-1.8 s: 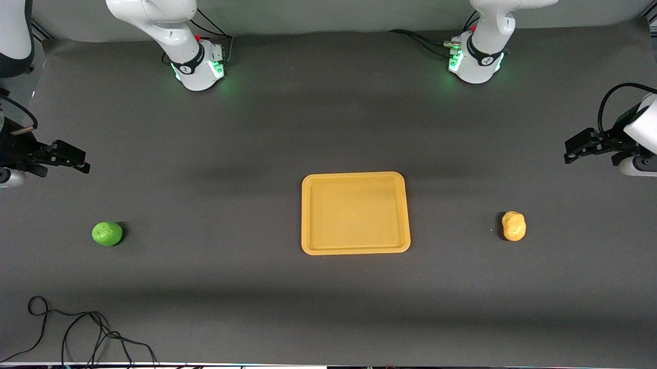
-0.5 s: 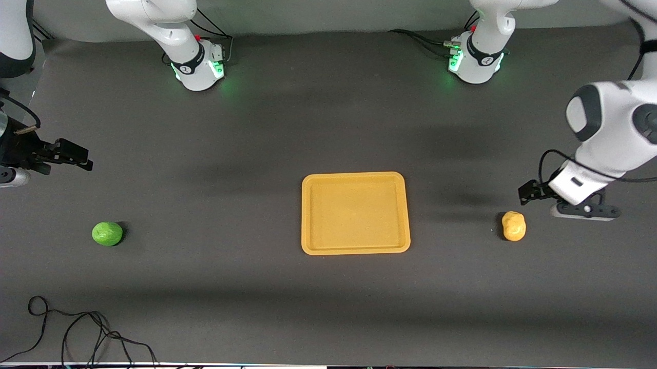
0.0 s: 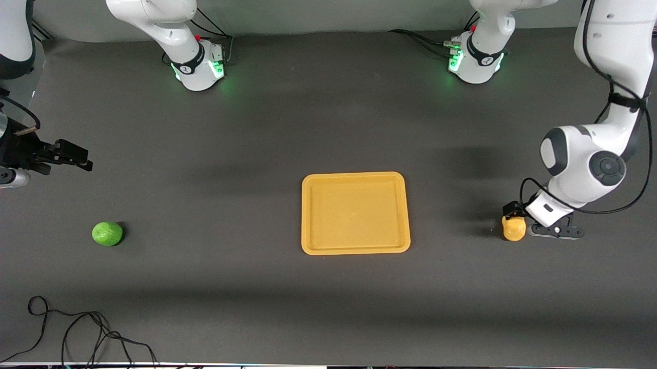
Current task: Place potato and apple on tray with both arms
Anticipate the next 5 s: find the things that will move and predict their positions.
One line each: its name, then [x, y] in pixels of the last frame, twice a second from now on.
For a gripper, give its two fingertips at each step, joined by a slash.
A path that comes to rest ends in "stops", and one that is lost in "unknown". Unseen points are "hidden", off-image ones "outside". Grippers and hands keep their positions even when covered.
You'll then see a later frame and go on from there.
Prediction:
yellow potato: [513, 225] [513, 225] [513, 225] [508, 226] [445, 215] hidden hidden hidden hidden [389, 214] [389, 214]
robot's left gripper: [509, 217]/[538, 220] [506, 221]/[534, 224] [505, 227]/[529, 230] [501, 229]/[519, 230] [438, 221]/[457, 219] [393, 214]/[411, 210] [388, 213]/[405, 210] [386, 213]/[404, 209] [383, 215]/[410, 209] [420, 223]/[451, 215] [525, 195]/[565, 189]
robot's right gripper: [51, 171]/[90, 167] [51, 171]/[89, 167] [51, 171]/[90, 168] [51, 171]/[89, 168] [15, 174]/[54, 171] outside/[8, 170] [5, 198]/[41, 194] [48, 226]/[79, 223] [73, 230]/[101, 229] [92, 233]/[119, 232] [96, 232]/[121, 231]

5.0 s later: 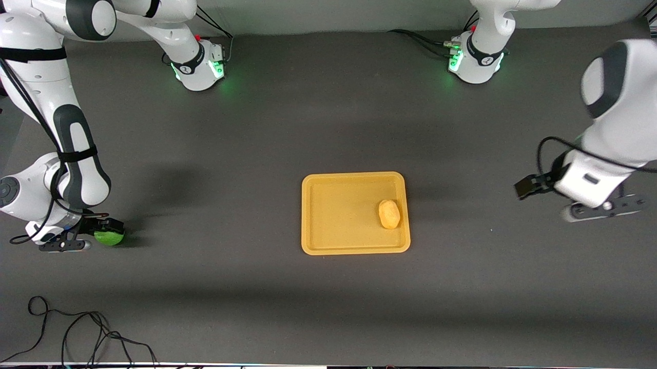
green apple: [108, 233] [99, 239] [101, 234] [146, 223] [249, 206] [286, 209] [323, 212] [350, 214] stops
robot's left gripper: [521, 196]/[561, 190] [549, 180]/[592, 181] [559, 156]/[603, 161] [565, 146]/[610, 151] [568, 147]/[612, 151] [564, 151]/[607, 155] stops
robot's right gripper: [95, 232]/[121, 231] [89, 239]/[110, 238] [64, 236]/[88, 232] [126, 225]/[154, 224] [253, 194]/[279, 198] [334, 186]/[358, 187] [338, 208]/[359, 210] [338, 212]/[360, 213] [333, 200]/[363, 202] [288, 169]/[324, 174] [179, 156]/[220, 159]

